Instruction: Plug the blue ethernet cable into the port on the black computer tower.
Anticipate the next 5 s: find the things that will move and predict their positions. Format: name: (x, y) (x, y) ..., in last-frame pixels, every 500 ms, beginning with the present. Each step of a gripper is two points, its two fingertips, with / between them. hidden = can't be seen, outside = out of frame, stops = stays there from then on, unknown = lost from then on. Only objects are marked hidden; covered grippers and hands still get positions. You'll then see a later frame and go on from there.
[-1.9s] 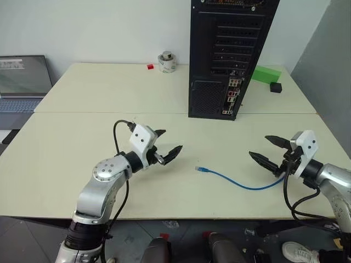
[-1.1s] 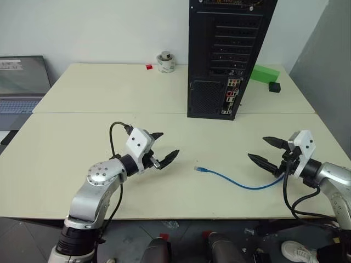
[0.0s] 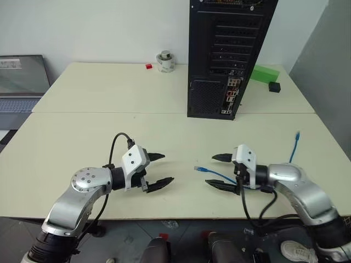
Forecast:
blue ethernet cable: (257, 175) (257, 175) (257, 175) (254, 174) (253, 174) (251, 174) (250, 175) (251, 174) (250, 173) (250, 173) (253, 171)
left gripper: (165, 156)/(174, 178) (166, 158)/(174, 181) (169, 158)/(177, 181) (180, 158)/(186, 181) (187, 162)/(190, 180) (188, 165)/(189, 178) (188, 167)/(188, 176) (186, 167)/(187, 178) (188, 166)/(189, 180) (189, 167)/(189, 174) (194, 162)/(194, 167)
right gripper: (212, 157)/(205, 180) (211, 160)/(204, 179) (207, 165)/(205, 172) (201, 167)/(201, 172) (197, 169)/(197, 173) (196, 169)/(196, 174) (195, 169)/(195, 174) (195, 168)/(195, 172) (194, 167)/(194, 172) (194, 167)/(194, 172) (203, 159)/(202, 171)

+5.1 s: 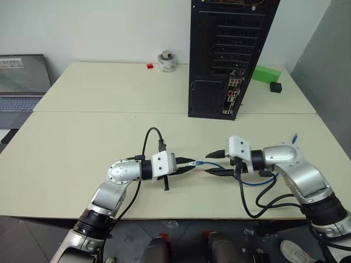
blue ethernet cable: (254, 170) (252, 163) (251, 161) (250, 161) (249, 162) (248, 163) (252, 157) (257, 146) (264, 144) stops
left gripper: (196, 161)/(196, 166) (194, 147)/(194, 153) (194, 145)/(194, 151) (194, 144)/(194, 151) (195, 145)/(195, 152) (196, 147)/(196, 155) (192, 130)/(198, 143) (186, 104)/(200, 117) (185, 105)/(199, 116) (184, 103)/(197, 116) (182, 103)/(196, 115)
right gripper: (205, 157)/(205, 170) (213, 143)/(208, 166) (209, 142)/(201, 162) (200, 144)/(192, 159) (197, 147)/(195, 153) (197, 148)/(195, 153) (206, 132)/(204, 137) (222, 106)/(219, 111) (232, 99)/(229, 101) (234, 95)/(231, 98) (234, 95)/(231, 98)

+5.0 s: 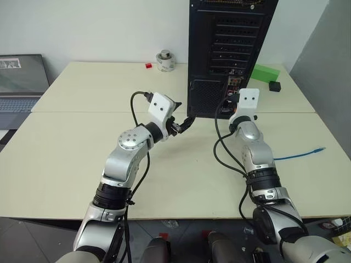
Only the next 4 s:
blue ethernet cable: (266, 143) (264, 142) (264, 141) (261, 140) (257, 140) (254, 139) stops
left gripper: (182, 103)/(196, 115) (180, 102)/(195, 115) (180, 102)/(194, 115) (177, 102)/(191, 114) (178, 105)/(192, 117) (179, 108)/(194, 122) (180, 111)/(195, 124) (179, 111)/(192, 124) (179, 108)/(192, 121)
right gripper: (234, 95)/(231, 98) (233, 94)/(230, 97) (233, 93)/(230, 96) (230, 93)/(227, 95) (227, 92)/(224, 94) (225, 91)/(222, 93) (224, 91)/(220, 93) (226, 90)/(219, 93) (231, 90)/(215, 93)

